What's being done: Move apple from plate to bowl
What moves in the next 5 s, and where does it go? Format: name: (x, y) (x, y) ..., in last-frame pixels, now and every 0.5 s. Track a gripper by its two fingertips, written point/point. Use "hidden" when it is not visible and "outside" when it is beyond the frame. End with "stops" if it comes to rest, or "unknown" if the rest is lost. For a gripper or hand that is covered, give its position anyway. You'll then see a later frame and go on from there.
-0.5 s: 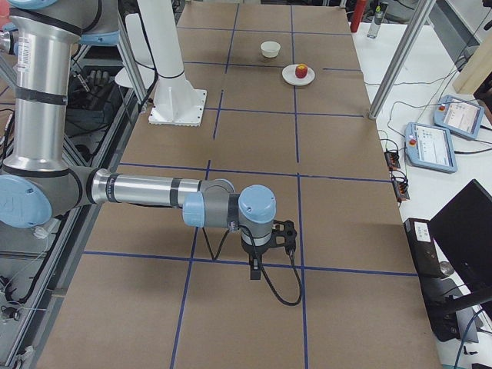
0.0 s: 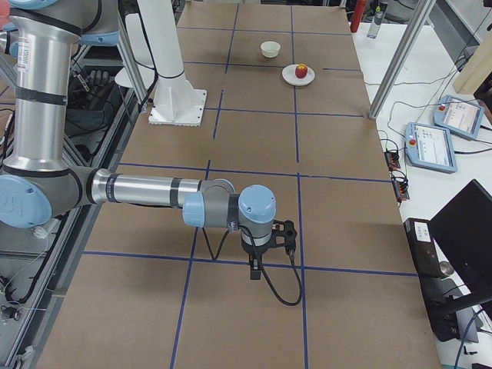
red-yellow apple: (301, 72) (301, 72) (301, 72) (301, 72) (301, 72) (301, 71) (302, 71) (302, 71) (302, 62) (295, 51) (285, 41)
right gripper: outside outside outside (303, 47)/(303, 42) (304, 59)/(304, 54) (305, 69)/(304, 63) (304, 71)/(303, 66) (303, 73)/(303, 68) (302, 65)/(302, 61) (295, 54)/(295, 49) (284, 44)/(284, 40)

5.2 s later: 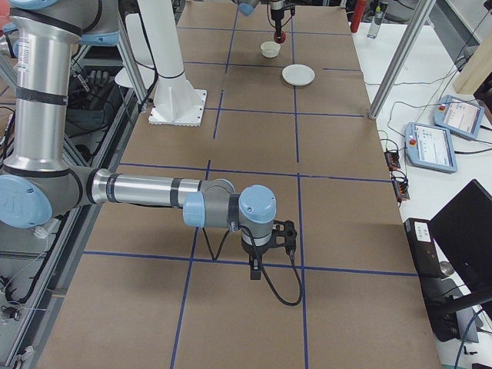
red-yellow apple: (280, 37) (275, 41) (270, 45) (269, 46) stops
right gripper: (279, 40)/(279, 35) (274, 44)/(275, 39) (270, 47)/(270, 43) (269, 47)/(270, 43) (268, 46)/(269, 42) outside outside outside outside outside outside

